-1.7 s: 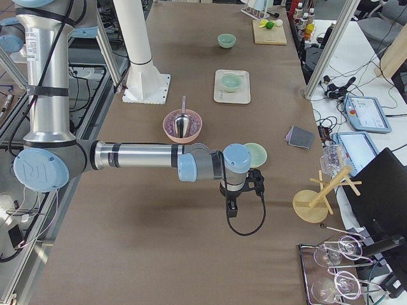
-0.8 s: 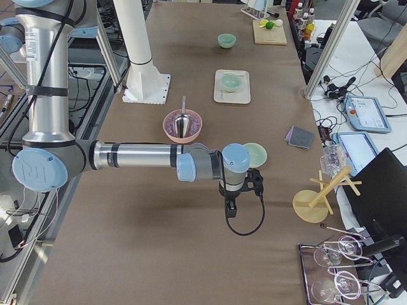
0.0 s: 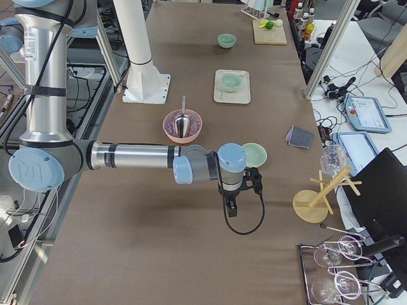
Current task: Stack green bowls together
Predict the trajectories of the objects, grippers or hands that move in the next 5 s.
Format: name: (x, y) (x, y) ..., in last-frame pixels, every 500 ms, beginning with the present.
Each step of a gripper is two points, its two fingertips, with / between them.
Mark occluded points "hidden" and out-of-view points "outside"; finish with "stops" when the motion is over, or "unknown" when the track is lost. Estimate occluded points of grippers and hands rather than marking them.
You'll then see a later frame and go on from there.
green bowl: (252, 155) (252, 155) (252, 155) (252, 155) (252, 155) (252, 155) (252, 155) (252, 155) (253, 152) (253, 148) (254, 142)
robot's left gripper: outside outside outside (228, 1)/(227, 5) (230, 9)/(230, 12) (231, 15)/(231, 19) (230, 20)/(231, 25) (230, 21)/(231, 25) (230, 21)/(231, 25) (230, 21)/(231, 26) (227, 28)/(227, 32)
robot's right gripper: (226, 191)/(231, 213) (226, 191)/(231, 213) (224, 192)/(229, 214) (229, 180)/(234, 201) (242, 166)/(249, 184) (260, 159)/(268, 174) (261, 155)/(269, 170) (256, 161)/(263, 175) (254, 164)/(259, 173) (254, 165)/(255, 166) (257, 152)/(258, 153)

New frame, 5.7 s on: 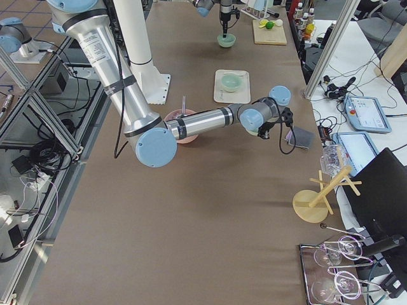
green bowl: (256, 124) (252, 112) (247, 95) (239, 82) (233, 76) (232, 76) (232, 77) stops
green bowl: (226, 41) (225, 42) (226, 41) (229, 39) (230, 38) (230, 38) (230, 38) (230, 38) (230, 38) (232, 43) (234, 48)
robot's left gripper: (224, 36)/(224, 38) (223, 38)/(223, 38) (226, 37)/(226, 38) (227, 35)/(228, 36) (228, 35)/(228, 35) (228, 35)/(228, 35) (229, 35)/(229, 35) (229, 34)/(229, 35) (229, 34)/(229, 35) (229, 34)/(229, 34) (232, 41)/(232, 41)
robot's right gripper: (259, 135)/(259, 136) (255, 124)/(255, 125) (247, 105)/(247, 106) (240, 91)/(240, 92) (235, 83)/(235, 84) (233, 80)/(233, 81) (233, 79)/(233, 80) (231, 80)/(231, 81) (230, 81)/(230, 82) (234, 75)/(232, 86) (245, 89)/(243, 103)

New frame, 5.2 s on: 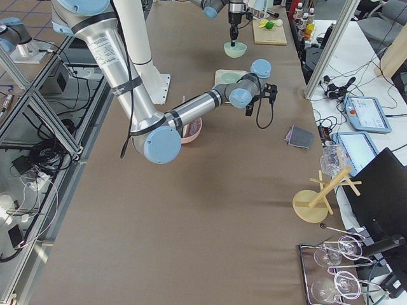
green bowl: (235, 50) (233, 57) (231, 64) (231, 69) (232, 72) (232, 75) stops
robot's left gripper: (232, 46)/(232, 46) (230, 56)/(230, 56) (228, 63)/(228, 63) (229, 65)/(229, 65) (230, 67)/(230, 67) (230, 67)/(231, 68) (231, 63)/(232, 67) (233, 49)/(235, 53) (237, 25)/(236, 32) (235, 2)/(232, 9) outside
robot's right gripper: (249, 99)/(247, 114) (253, 126)/(253, 143) (252, 139)/(253, 156) (252, 139)/(253, 157) (252, 139)/(253, 157) (252, 139)/(253, 157) (251, 140)/(253, 157) (254, 141)/(256, 158) (257, 154)/(262, 173) (258, 176)/(266, 197) (257, 187)/(265, 209)

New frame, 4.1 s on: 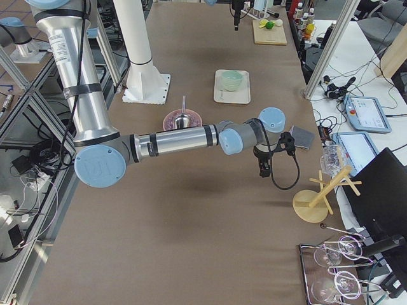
robot's left gripper: (237, 23)/(236, 30) (235, 0)/(231, 7) outside stops
robot's right gripper: (257, 157)/(262, 175) (258, 178)/(266, 199) (257, 188)/(265, 209) (255, 190)/(263, 211) (253, 191)/(261, 212) (254, 191)/(262, 212) (254, 195)/(261, 216) (250, 199)/(256, 221) (249, 200)/(253, 222) stops

